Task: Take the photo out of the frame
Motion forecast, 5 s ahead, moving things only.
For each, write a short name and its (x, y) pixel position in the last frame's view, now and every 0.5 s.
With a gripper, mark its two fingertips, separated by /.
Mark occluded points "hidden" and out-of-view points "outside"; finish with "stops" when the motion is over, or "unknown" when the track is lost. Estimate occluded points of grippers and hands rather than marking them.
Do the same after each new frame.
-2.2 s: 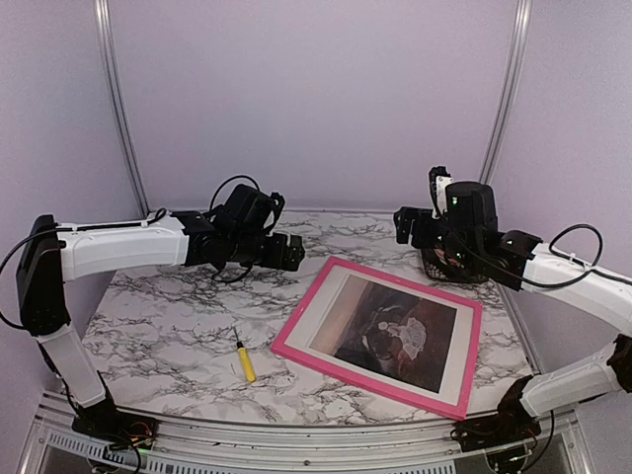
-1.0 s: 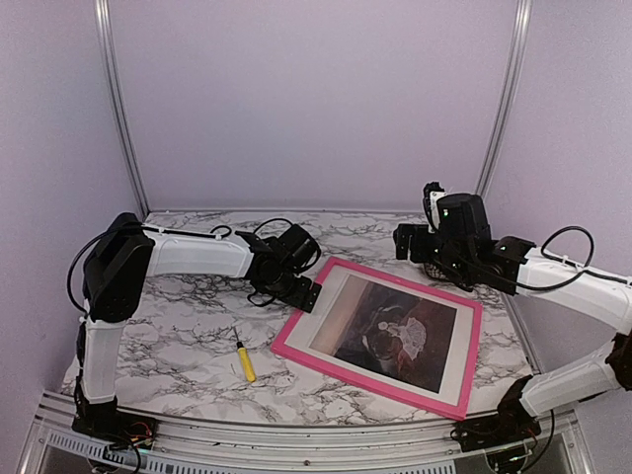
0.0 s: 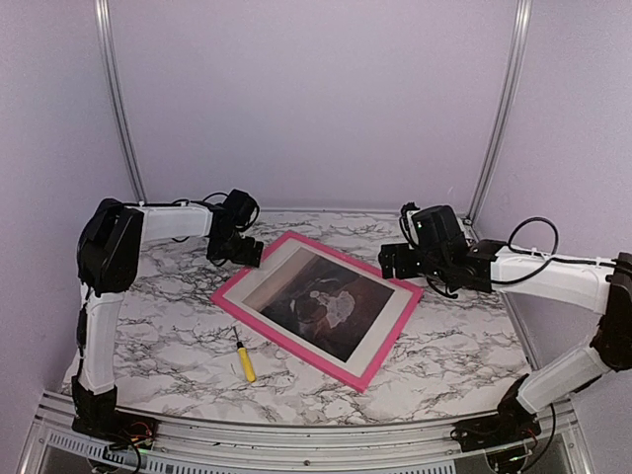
robot's left gripper: (224, 257)/(256, 263) (220, 212)/(252, 211) (192, 275)/(226, 263) (209, 302)/(239, 284) (221, 287)/(250, 268) (245, 254)/(273, 241) (238, 268)/(267, 262) (232, 284)/(262, 282) (264, 282)/(299, 300) (302, 300)/(332, 332) (331, 326)/(353, 364)
robot's right gripper: (380, 258)/(417, 254) (361, 269)/(393, 264) (354, 268)/(382, 262) (352, 274)/(377, 266) (359, 280)/(380, 276) (364, 308)/(386, 307) (374, 302)/(396, 305) (375, 297)/(392, 298) (376, 302)/(391, 302) (377, 302)/(386, 302) (380, 299)/(387, 299)

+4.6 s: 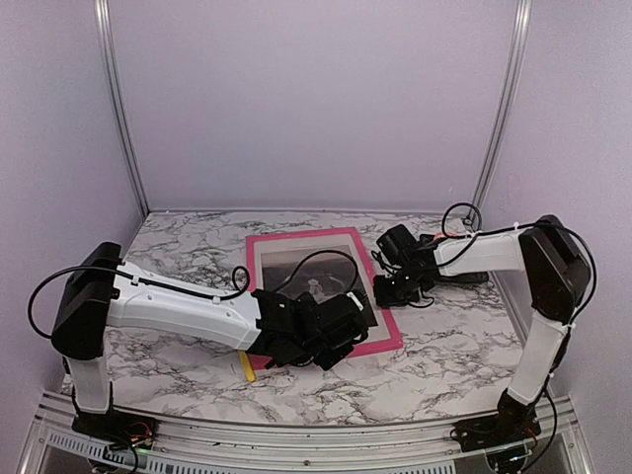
pink picture frame: (315, 291) (317, 289) (323, 286) (328, 284) (330, 281) (329, 269) (305, 246) (287, 227) (320, 254) (332, 273) (338, 281)
robot's left gripper: (311, 308)/(338, 343) (335, 328)/(356, 366) (349, 325)/(362, 362) (357, 315)/(367, 342) (363, 318)/(367, 329) (362, 314)/(365, 321) (338, 253)/(347, 257) (266, 221)/(273, 217) (298, 278)/(301, 272) (297, 298)/(299, 291) (308, 346)/(322, 323)
robot's right gripper: (379, 301)/(385, 301) (381, 297)/(388, 297) (388, 294)/(394, 294) (392, 293)/(399, 293) (394, 285)/(401, 285) (391, 226)/(416, 231) (411, 212)/(436, 220) (396, 261)/(418, 267) (388, 273)/(410, 278) (384, 275)/(413, 283) (374, 271)/(402, 276)

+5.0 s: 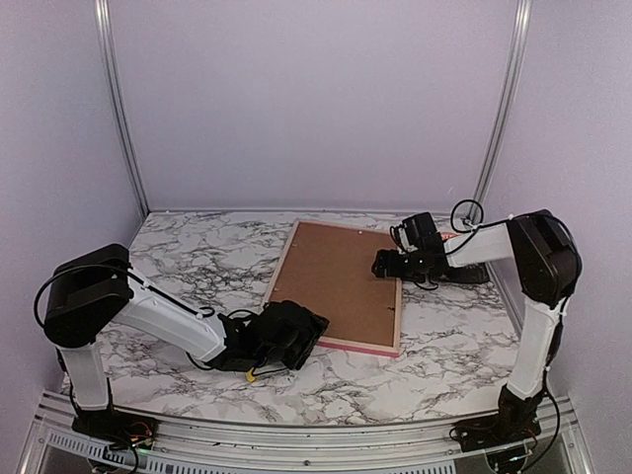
yellow screwdriver: (244, 357) (244, 357) (244, 357) (244, 357) (244, 357) (244, 357) (244, 357) (244, 357) (244, 357) (244, 357) (232, 352)
robot's left gripper: (311, 346)/(327, 322) (315, 328)/(345, 304) (244, 269)/(276, 253) (247, 289)/(278, 277) (268, 307)/(300, 296) (272, 326)/(307, 317) (255, 309)/(292, 299) (212, 339)/(245, 332) (224, 349)/(248, 344) (230, 360)/(249, 356) (229, 352)/(233, 350)
robot's right gripper: (373, 269)/(402, 273) (361, 249)/(389, 250) (371, 245)/(402, 247) (379, 275)/(410, 279) (373, 272)/(402, 275) (372, 288)/(403, 288) (368, 286)/(398, 285) (370, 281)/(402, 279) (385, 237)/(419, 237) (389, 233)/(422, 234) (387, 238)/(419, 239)

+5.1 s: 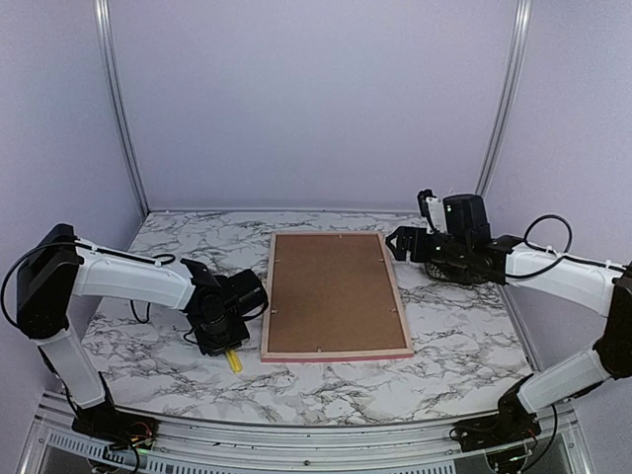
yellow screwdriver: (229, 351) (231, 273) (256, 258) (266, 259) (268, 257) (277, 254) (304, 249) (316, 254) (314, 264) (313, 272) (315, 275)
robot's left gripper: (226, 348)/(230, 346) (230, 272)/(234, 269) (257, 259)/(259, 255) (266, 260)/(268, 255) (268, 258)/(271, 253) (259, 267)/(280, 240) (249, 209)/(284, 226) (274, 241)/(289, 278) (291, 257)/(295, 280) (294, 267)/(297, 286) (291, 265)/(296, 286)
robot's right gripper: (386, 240)/(417, 242) (334, 238)/(365, 234) (278, 266)/(304, 254) (269, 268)/(286, 259) (273, 264)/(279, 261) (282, 257)/(286, 255) (322, 240)/(326, 239) (320, 263)/(324, 261) (307, 269)/(311, 266) (320, 275)/(322, 272) (324, 279)/(326, 274)

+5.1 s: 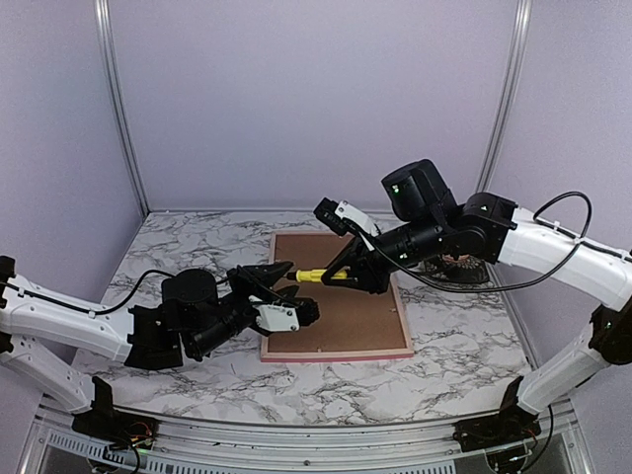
robot's left gripper: (292, 265)/(297, 286) (297, 272)/(301, 288) (302, 277)/(304, 285) (301, 270)/(304, 278) (300, 269)/(303, 277) (296, 269)/(299, 277) (293, 277)/(296, 285) stops
robot's right gripper: (323, 280)/(325, 276) (322, 284)/(325, 279) (322, 287)/(324, 282) (317, 288)/(322, 278) (314, 280)/(322, 268) (313, 277)/(321, 267) (310, 278)/(319, 271) (306, 283)/(313, 277) (305, 284)/(311, 279) (306, 276)/(312, 272) (306, 277)/(311, 274)

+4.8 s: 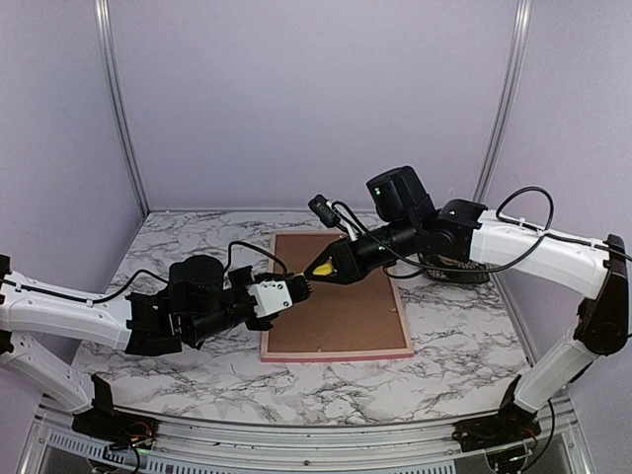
yellow screwdriver: (311, 273) (310, 275) (318, 272) (357, 276) (403, 300) (409, 306) (407, 299) (405, 297) (406, 295) (406, 291) (406, 299)
robot's left gripper: (293, 277)/(296, 285) (293, 278)/(296, 286) (278, 252)/(301, 300) (236, 209)/(274, 217) (262, 266)/(293, 257) (268, 279)/(299, 269) (268, 281)/(298, 271) (265, 286)/(296, 276) (265, 287)/(296, 276) (264, 290)/(295, 279) (263, 291)/(294, 281)
robot's right gripper: (306, 275)/(310, 272) (307, 277)/(310, 276) (315, 273)/(319, 271) (359, 278)/(364, 276) (404, 301)/(409, 299) (409, 306)/(414, 304) (404, 298)/(409, 296) (402, 297)/(408, 295) (404, 302)/(409, 300) (405, 293)/(410, 291) (403, 297)/(408, 295)

